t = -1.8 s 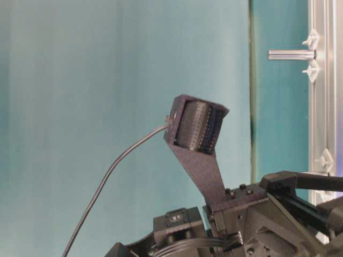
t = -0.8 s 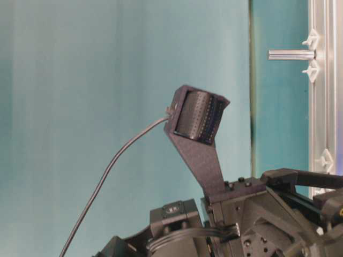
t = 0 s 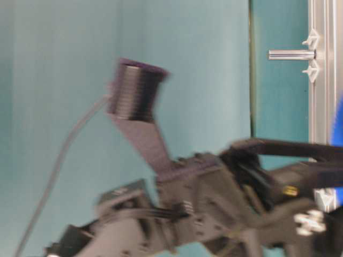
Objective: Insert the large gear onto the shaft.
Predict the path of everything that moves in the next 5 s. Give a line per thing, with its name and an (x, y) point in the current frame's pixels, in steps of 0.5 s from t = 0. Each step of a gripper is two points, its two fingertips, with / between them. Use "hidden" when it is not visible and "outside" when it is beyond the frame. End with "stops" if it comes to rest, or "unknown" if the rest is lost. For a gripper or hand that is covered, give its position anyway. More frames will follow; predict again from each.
large blue gear: (342, 155) (286, 114) (245, 73) (263, 44) (274, 47) (274, 54) (271, 56) stops
black robot gripper: outside outside (243, 79)/(228, 72) (264, 43)/(247, 42) (274, 41)/(258, 38) (274, 50)/(257, 46) (273, 58)/(255, 53) (271, 61)/(254, 55) (270, 58)/(255, 52) stops

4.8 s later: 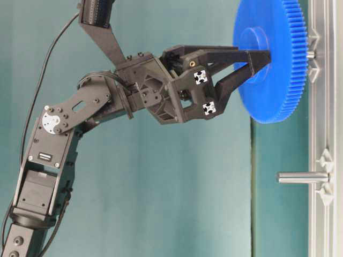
black robot gripper: (270, 57)/(256, 52) (269, 56)/(256, 52) (269, 54)/(256, 51) (269, 51)/(256, 50) (269, 52)/(256, 50) (269, 52)/(256, 50) (270, 50)/(256, 50) (269, 50)/(256, 50) (269, 50)/(255, 51) (269, 49)/(253, 52) (264, 46)/(245, 53)

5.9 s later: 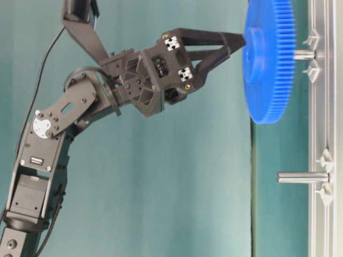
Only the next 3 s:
large blue gear: (269, 55) (306, 55) stops
black robot gripper: (244, 40)/(222, 54) (249, 40)/(225, 54) (220, 84)/(199, 92) (201, 136)/(185, 134) (183, 187)/(172, 175) (184, 200)/(174, 186) (186, 203)/(176, 188)

